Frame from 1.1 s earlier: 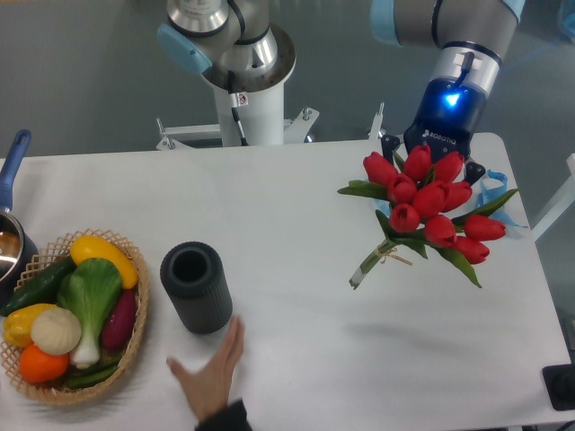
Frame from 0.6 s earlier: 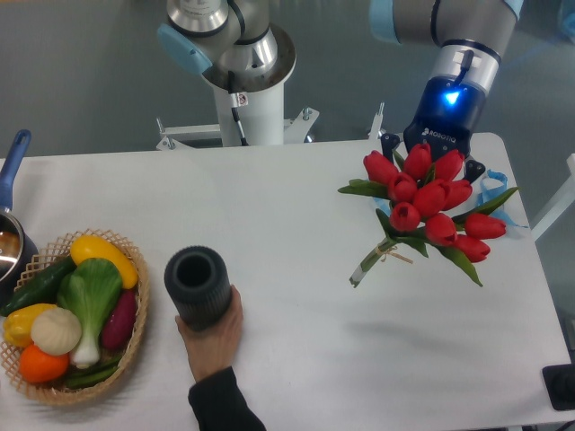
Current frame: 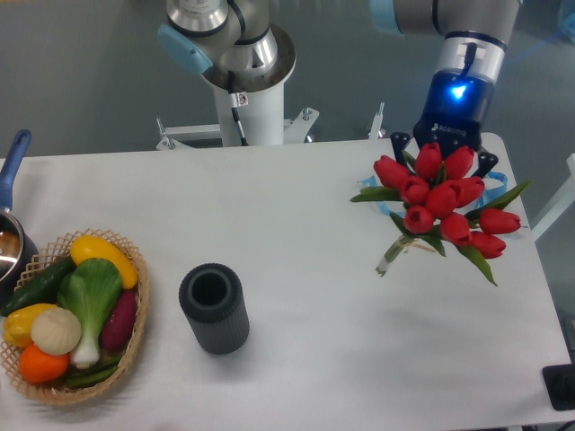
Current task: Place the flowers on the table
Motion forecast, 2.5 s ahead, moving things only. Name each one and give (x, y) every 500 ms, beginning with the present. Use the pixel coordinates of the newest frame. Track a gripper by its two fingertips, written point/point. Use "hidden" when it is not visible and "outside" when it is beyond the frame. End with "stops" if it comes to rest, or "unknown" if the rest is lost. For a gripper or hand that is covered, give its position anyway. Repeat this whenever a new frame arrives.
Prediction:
red tulip bouquet: (442, 205) (423, 238) (404, 271) (384, 305) (374, 321) (374, 321)
gripper: (432, 221)/(410, 215) (445, 230)/(424, 226) (420, 251)/(403, 244) (400, 288)/(386, 279) (408, 310)/(372, 285) (489, 258)/(434, 234)

